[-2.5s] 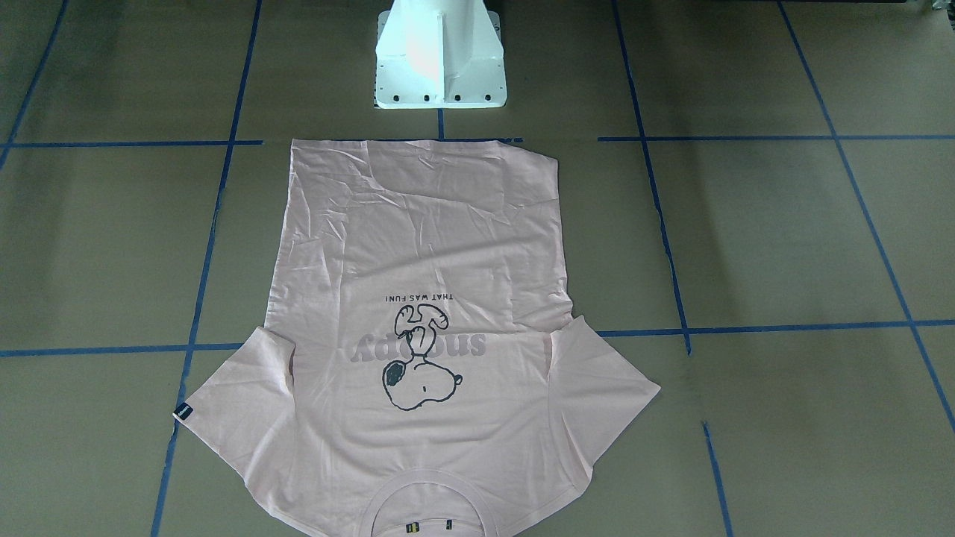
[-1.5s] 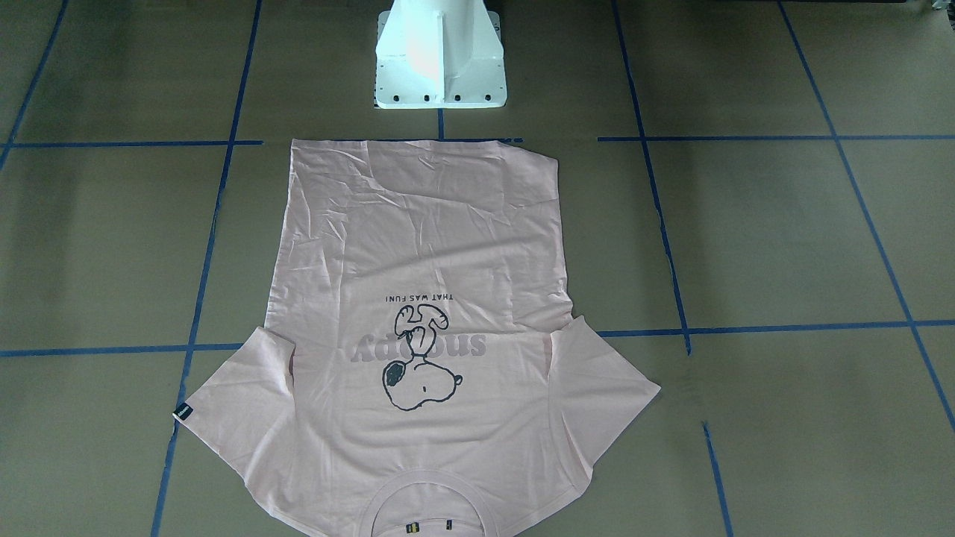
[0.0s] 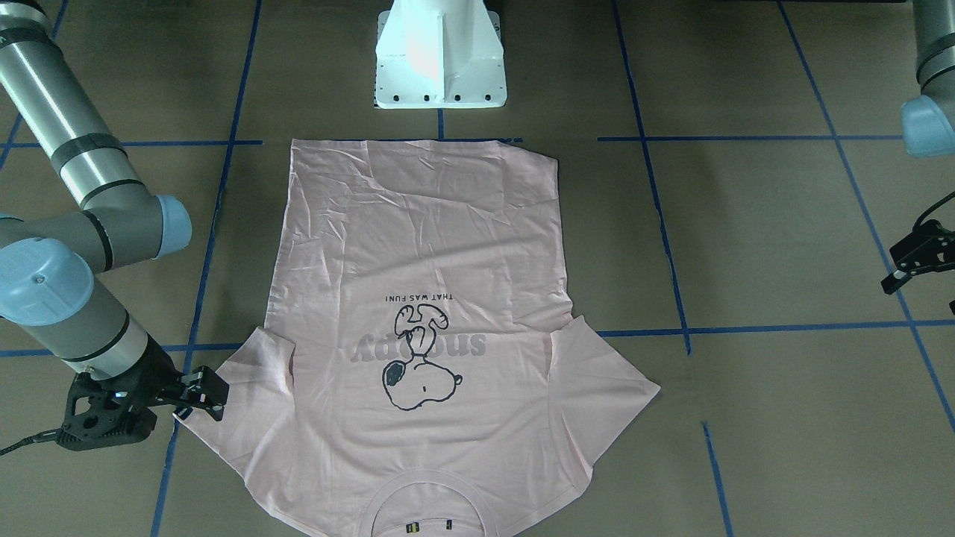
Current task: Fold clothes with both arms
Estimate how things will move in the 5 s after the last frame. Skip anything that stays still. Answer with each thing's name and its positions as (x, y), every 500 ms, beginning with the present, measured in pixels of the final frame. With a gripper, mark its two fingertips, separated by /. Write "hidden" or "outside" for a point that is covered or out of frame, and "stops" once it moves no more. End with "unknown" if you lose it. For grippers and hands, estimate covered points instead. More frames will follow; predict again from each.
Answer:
robot's left gripper: (952, 312)/(888, 291) (948, 312)/(886, 294) (947, 312)/(885, 295) (947, 313)/(885, 295) (947, 313)/(885, 296) (947, 314)/(885, 297) (945, 315)/(885, 298) (944, 316)/(885, 300) (944, 318)/(885, 302) (931, 327)/(871, 314) (789, 345)/(733, 343)
robot's right gripper: (219, 415)/(157, 424) (213, 413)/(152, 421) (212, 410)/(153, 416) (208, 411)/(162, 416) (201, 416)/(180, 418) (202, 420)/(198, 420) (246, 423)/(245, 423) (323, 415)/(322, 416) (356, 417)/(353, 418) (381, 404)/(333, 415) (347, 354)/(285, 360)

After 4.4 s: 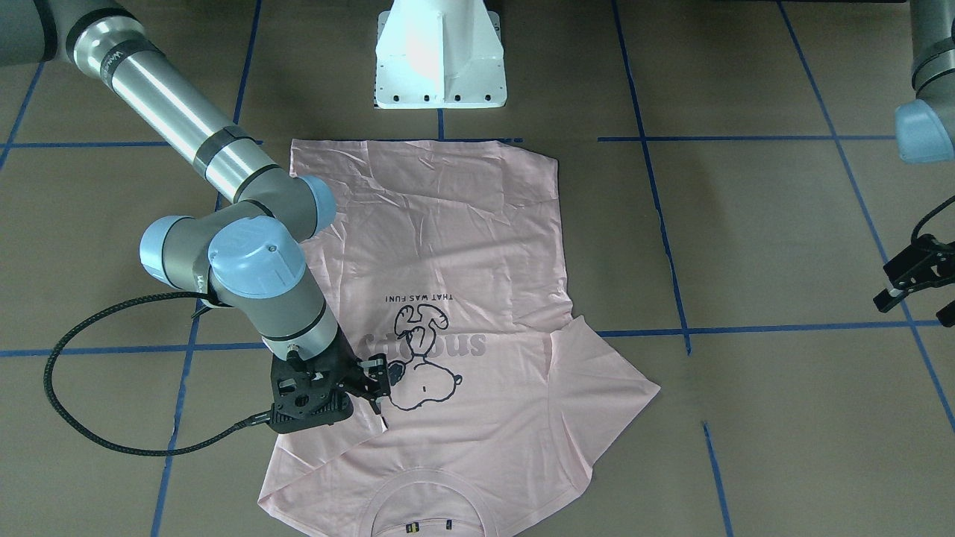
robot's left gripper: (939, 323)/(880, 309) (824, 343)/(766, 339) (715, 358)/(662, 359) (669, 379)/(616, 380) (677, 385)/(624, 387) (677, 387)/(628, 390) (659, 393)/(641, 394) (636, 399)/(636, 399) (555, 407)/(555, 407) (494, 390)/(493, 390) (495, 384)/(468, 386)
robot's right gripper: (374, 410)/(339, 419) (364, 366)/(303, 375) (289, 319)/(225, 320) (278, 312)/(214, 314) (280, 312)/(216, 314) (280, 313)/(216, 314) (278, 313)/(214, 315) (277, 313)/(214, 315) (275, 311)/(212, 313) (270, 304)/(207, 306) (270, 304)/(206, 306)

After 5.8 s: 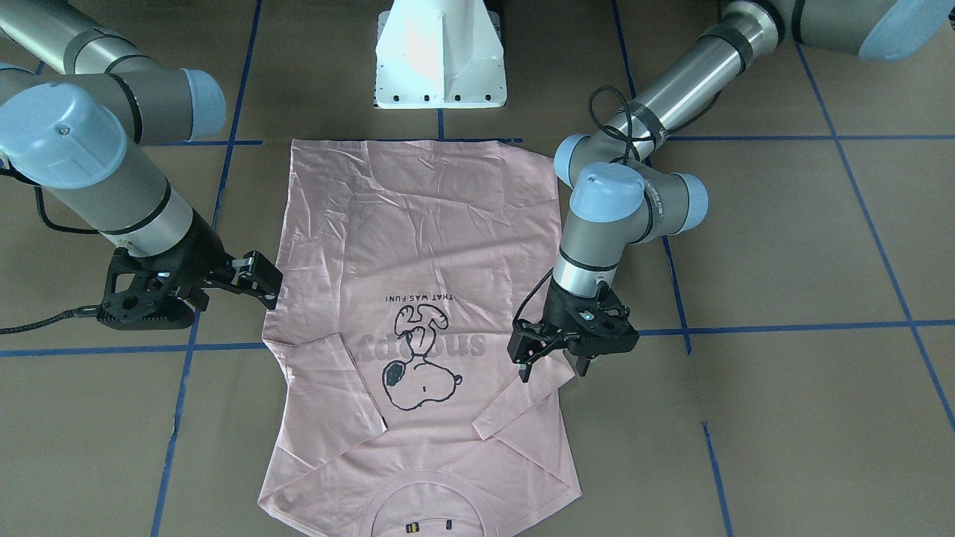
robot's left gripper: (576, 375)/(523, 380) (584, 373)/(533, 379) (583, 373)/(533, 379) (570, 364)/(520, 370) (559, 362)/(509, 368) (529, 353)/(478, 356) (496, 314)/(445, 314) (529, 269)/(478, 268) (550, 240)/(499, 238) (570, 206)/(517, 202) (576, 200)/(522, 196)
robot's right gripper: (272, 304)/(209, 305) (274, 303)/(211, 305) (274, 303)/(211, 305) (273, 303)/(210, 305) (271, 304)/(208, 306) (268, 306)/(205, 308) (266, 307)/(202, 309) (266, 301)/(202, 303) (259, 263)/(197, 266) (294, 197)/(241, 195) (314, 170)/(267, 169)

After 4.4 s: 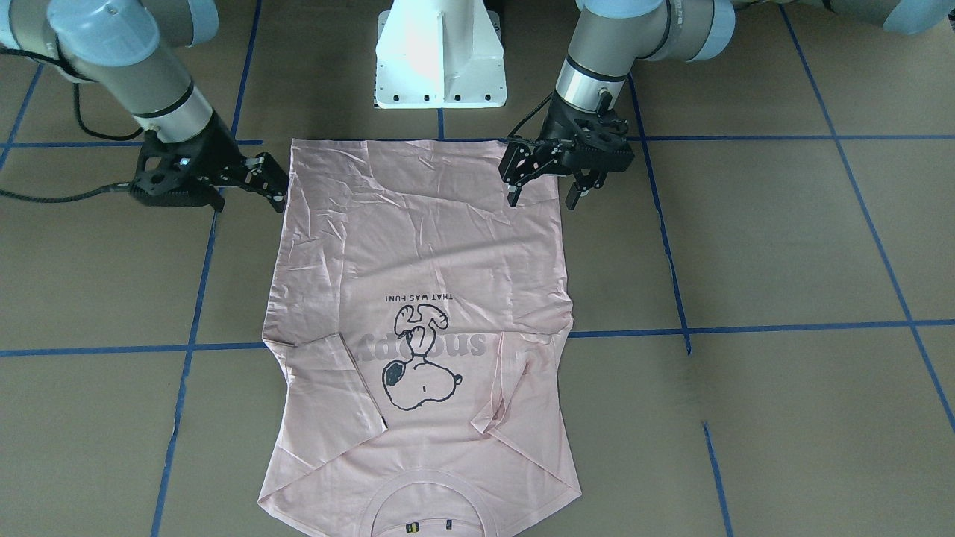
robot's right gripper: (281, 209)/(225, 209) (310, 174)/(263, 173) (325, 160)/(279, 159) (324, 157)/(279, 155) (324, 157)/(282, 155) (312, 159)/(299, 158) (306, 158)/(305, 158) (319, 154)/(282, 153) (321, 151)/(276, 150) (320, 151)/(280, 150) (315, 152)/(289, 152)

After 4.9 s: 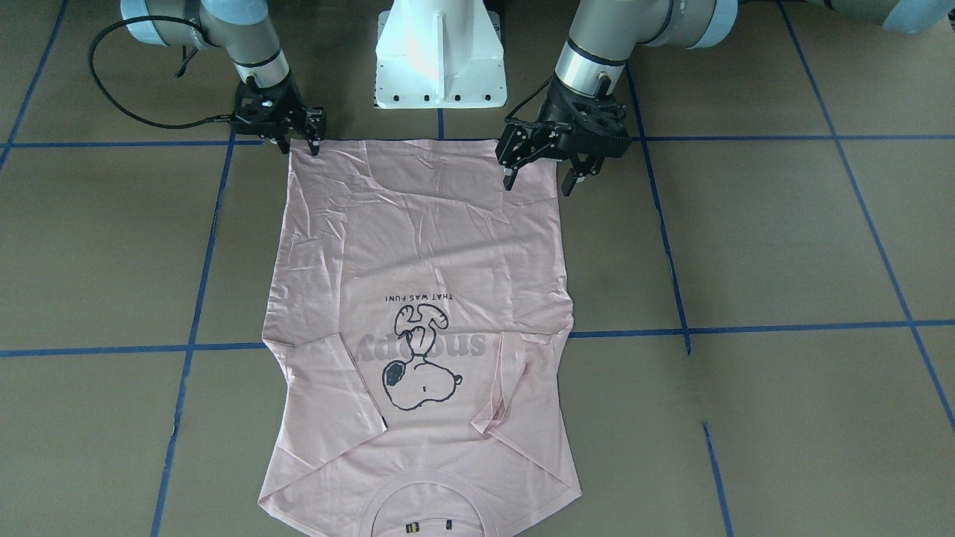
robot's left gripper: (562, 195)/(508, 189) (562, 196)/(509, 191) (561, 196)/(508, 191) (560, 196)/(507, 190) (560, 196)/(506, 191) (550, 181)/(500, 180) (544, 156)/(501, 163) (553, 147)/(513, 157) (555, 148)/(516, 158) (558, 156)/(521, 166) (556, 159)/(523, 168)
robot's right gripper: (316, 152)/(288, 151) (314, 153)/(292, 153) (313, 153)/(294, 153) (314, 152)/(301, 152) (309, 151)/(308, 151) (311, 148)/(310, 148) (314, 147)/(313, 147) stops

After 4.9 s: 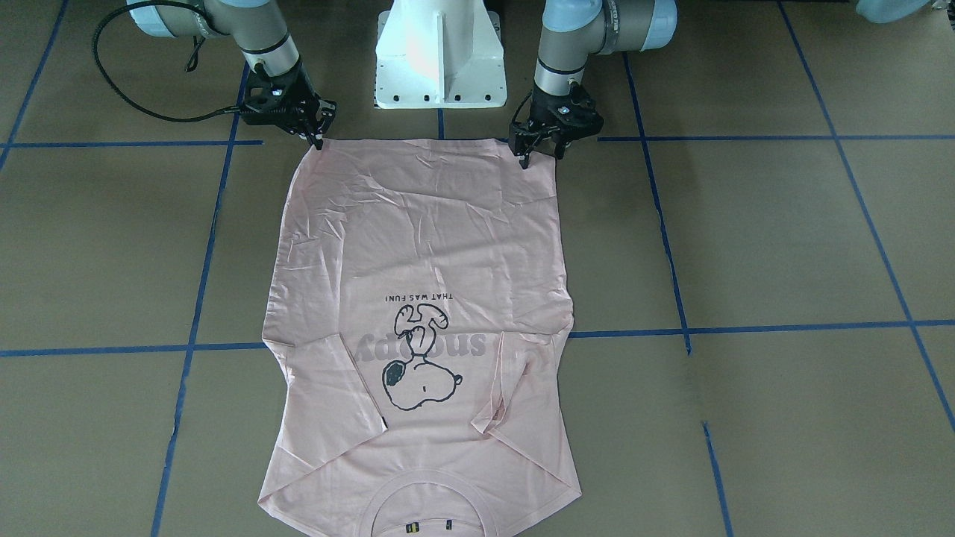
pink Snoopy T-shirt: (421, 340) (421, 340) (421, 337) (422, 333) (422, 296) (421, 263) (422, 287) (423, 312) (424, 336) (424, 341) (424, 347)
robot's left gripper: (557, 159)/(523, 168) (547, 162)/(527, 166) (535, 159)/(534, 159) (533, 138)/(532, 138) (532, 106)/(531, 106) (531, 79)/(530, 79) (541, 114)/(540, 114) (559, 175)/(558, 176) (578, 251)/(577, 251) (590, 331)/(589, 331) (584, 360)/(583, 360)
robot's right gripper: (320, 147)/(318, 147) (319, 147)/(318, 147) (319, 147)/(318, 147) (318, 133)/(316, 133) (304, 85)/(303, 85) (304, 69)/(302, 69) (307, 109)/(305, 110) (295, 198)/(293, 199) (280, 295)/(278, 295) (271, 374)/(269, 374) (278, 411)/(276, 410)

